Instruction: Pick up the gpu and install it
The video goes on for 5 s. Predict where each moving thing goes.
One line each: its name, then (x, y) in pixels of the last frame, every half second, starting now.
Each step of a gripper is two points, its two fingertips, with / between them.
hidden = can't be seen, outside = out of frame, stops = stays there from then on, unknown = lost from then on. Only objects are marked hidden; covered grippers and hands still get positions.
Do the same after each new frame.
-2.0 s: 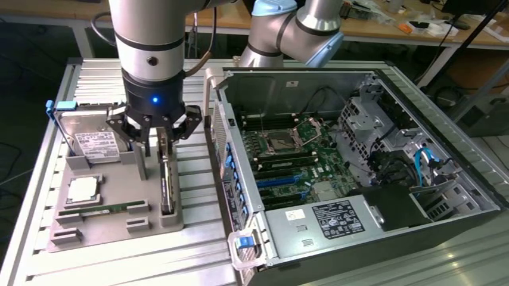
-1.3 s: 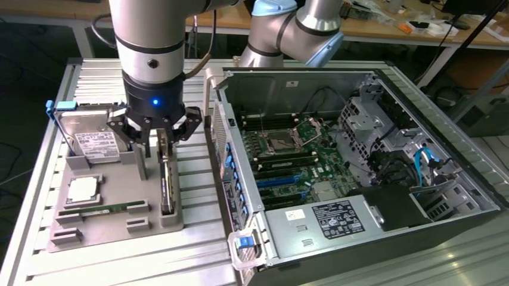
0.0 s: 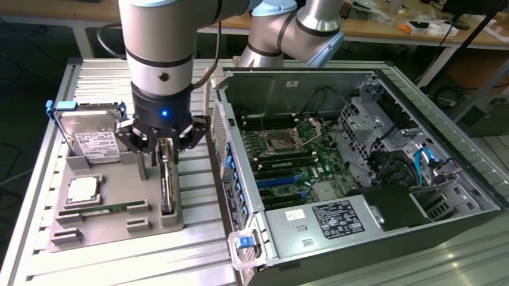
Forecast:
gripper: (174, 159)/(155, 161) (176, 164)/(157, 166) (176, 170)/(157, 173) (176, 173)/(157, 176) (175, 176)/(156, 179) (175, 177)/(156, 180) (172, 177)/(159, 179) stops

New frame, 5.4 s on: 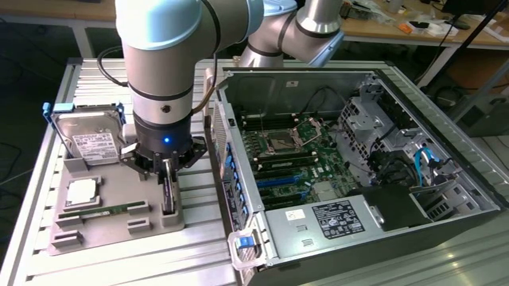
graphics card: (167, 176) (167, 176) (167, 176) (167, 176) (167, 176) (167, 176) (167, 176) (167, 175) (166, 171) (164, 167) (164, 164)
gripper: (170, 178)/(160, 179) (170, 178)/(160, 179) (170, 178)/(160, 179) (170, 178)/(160, 179) (170, 178)/(160, 179) (170, 177)/(160, 179) (170, 177)/(160, 179) (170, 176)/(160, 178) (170, 170)/(159, 171) (169, 163)/(158, 165) (169, 162)/(158, 163)

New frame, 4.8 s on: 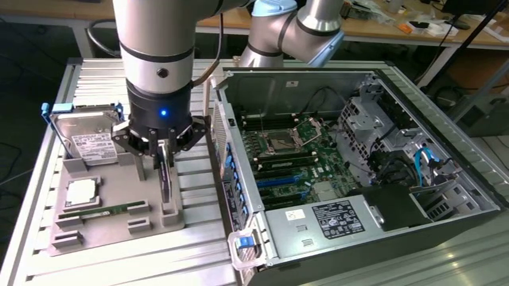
graphics card: (164, 164) (164, 164) (164, 164) (164, 163) (163, 156) (162, 152) (162, 147) (161, 141) (160, 135) (159, 129) (158, 123)
gripper: (169, 162)/(158, 163) (169, 162)/(158, 163) (169, 162)/(158, 163) (168, 161)/(158, 162) (168, 155)/(157, 156) (167, 150)/(156, 152) (167, 147)/(155, 148) (166, 139)/(154, 140) (165, 129)/(153, 129) (165, 122)/(152, 123) (164, 116)/(151, 117)

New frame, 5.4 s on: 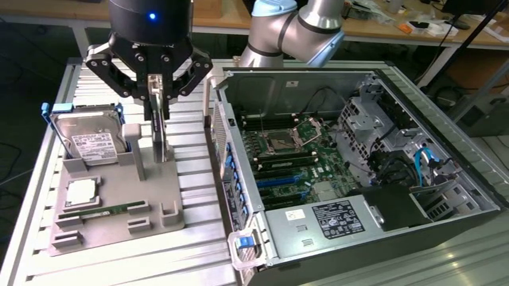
graphics card: (157, 118) (157, 118) (157, 118) (164, 117) (175, 116) (194, 114) (203, 110) (209, 106) (226, 106) (241, 106) (255, 105)
gripper: (164, 114)/(150, 115) (164, 114)/(150, 115) (164, 114)/(150, 114) (164, 113)/(151, 113) (180, 112)/(167, 112) (197, 111)/(185, 111) (206, 106)/(193, 106) (214, 101)/(201, 101) (228, 100)/(217, 100) (244, 99)/(233, 100) (258, 99)/(248, 99)

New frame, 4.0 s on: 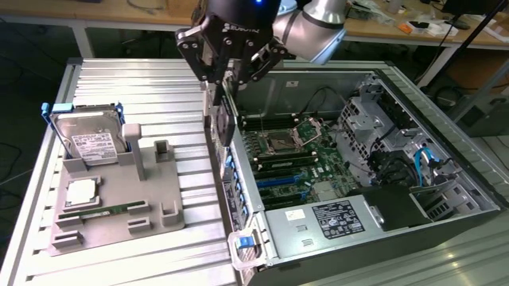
graphics card: (226, 106) (241, 106) (255, 105) (270, 104) (283, 103) (288, 103) (295, 103) (303, 102) (310, 102) (315, 102) (321, 101)
gripper: (228, 100)/(217, 100) (244, 99)/(233, 100) (258, 99)/(248, 99) (272, 98)/(262, 98) (287, 98)/(277, 98) (293, 98)/(283, 98) (299, 98)/(289, 98) (308, 98)/(299, 99) (317, 99)/(308, 99) (325, 99)/(316, 100) (333, 100)/(325, 101)

